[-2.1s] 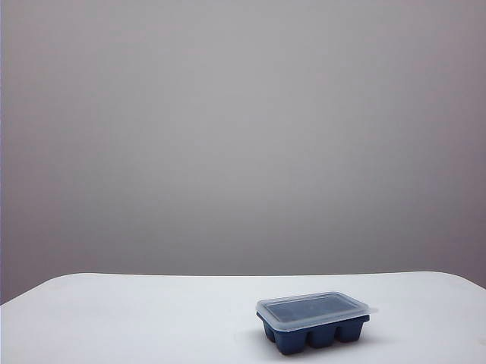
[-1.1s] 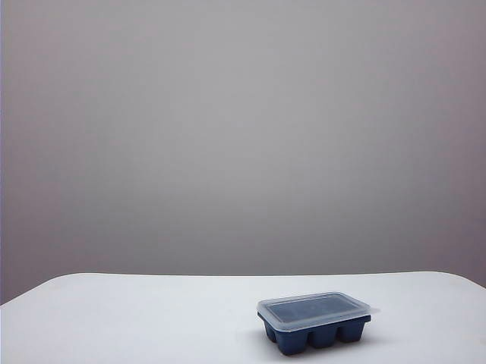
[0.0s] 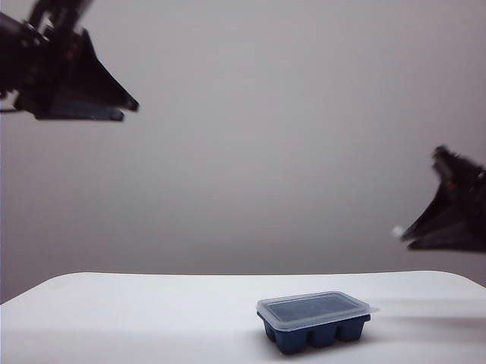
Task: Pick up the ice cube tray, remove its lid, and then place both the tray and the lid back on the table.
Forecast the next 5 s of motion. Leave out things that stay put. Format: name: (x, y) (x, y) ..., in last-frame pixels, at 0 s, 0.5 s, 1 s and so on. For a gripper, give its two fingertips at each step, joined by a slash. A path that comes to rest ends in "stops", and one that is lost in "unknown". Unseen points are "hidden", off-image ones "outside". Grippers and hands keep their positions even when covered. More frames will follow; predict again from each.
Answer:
dark blue ice cube tray: (313, 325) (313, 325) (312, 325) (304, 302) (278, 207) (230, 119) (188, 101) (184, 94) (183, 85) stops
translucent plastic lid: (314, 309) (314, 309) (313, 309) (305, 286) (280, 196) (233, 108) (190, 88) (187, 81) (186, 73) stops
robot's left gripper: (120, 115)/(133, 105) (153, 131)/(167, 120) (151, 132)/(170, 116) (151, 132)/(170, 116) (153, 126)/(174, 116) (162, 112)/(174, 116) (162, 103)/(179, 99) (162, 104)/(180, 99) (162, 101)/(180, 97) (169, 97)/(187, 92) (172, 96)/(193, 94)
robot's right gripper: (409, 232)/(415, 239) (356, 268)/(373, 289) (351, 298)/(368, 319) (350, 302)/(352, 305) (318, 201)/(319, 204) (264, 117)/(264, 121) (232, 109)/(233, 113) (225, 93)/(226, 97) stops

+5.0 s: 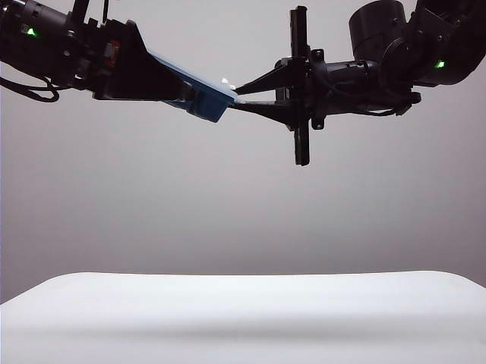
dark blue ice cube tray: (183, 86) (184, 91) (186, 90) (188, 87) (187, 86) (189, 83) (190, 91) (191, 93) (194, 108) (193, 107) (189, 130)
translucent plastic lid: (186, 74) (188, 78) (190, 77) (192, 75) (190, 74) (192, 71) (193, 78) (192, 77) (190, 73) (213, 82) (243, 166)
robot's left gripper: (172, 96)/(193, 94) (173, 98)/(188, 98) (175, 99)/(187, 98) (177, 97)/(189, 95) (175, 97)/(187, 97) (176, 90)/(189, 90) (180, 101)/(192, 100) (181, 100)/(193, 100) (182, 123)/(192, 121) (181, 120)/(192, 117) (180, 134)/(189, 132)
robot's right gripper: (225, 94)/(226, 98) (226, 103)/(226, 106) (226, 100)/(227, 111) (268, 93)/(269, 116) (260, 82)/(260, 108) (248, 88)/(249, 106) (245, 97)/(245, 99) (246, 94)/(246, 96) (241, 71)/(241, 73) (253, 70)/(253, 72) (319, 90)/(319, 90)

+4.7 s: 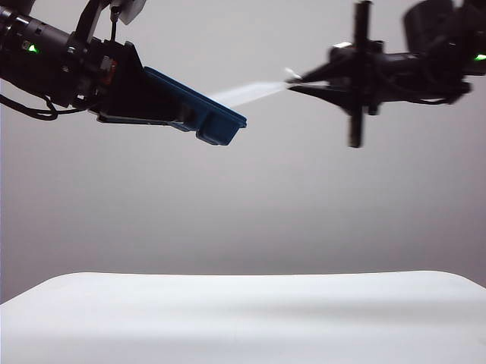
dark blue ice cube tray: (192, 105) (185, 152) (160, 180) (129, 207) (117, 282) (91, 283) (76, 291) (60, 309) (43, 321) stops
translucent plastic lid: (239, 96) (247, 231) (250, 279) stops
robot's left gripper: (181, 119)/(191, 116) (175, 165)/(183, 165) (155, 173)/(166, 180) (115, 213)/(128, 215) (103, 296)/(118, 297) (92, 279)/(106, 290) (62, 293)/(80, 303) (65, 291)/(90, 293) (44, 208)/(79, 219) outside outside
robot's right gripper: (290, 83)/(290, 85) (324, 95)/(324, 95) (329, 130)/(329, 130) (333, 171)/(333, 171) (317, 199)/(317, 199) (317, 199)/(317, 199) (318, 199)/(318, 199) (317, 200)/(317, 200) (317, 204)/(317, 204) (348, 87)/(348, 87) outside

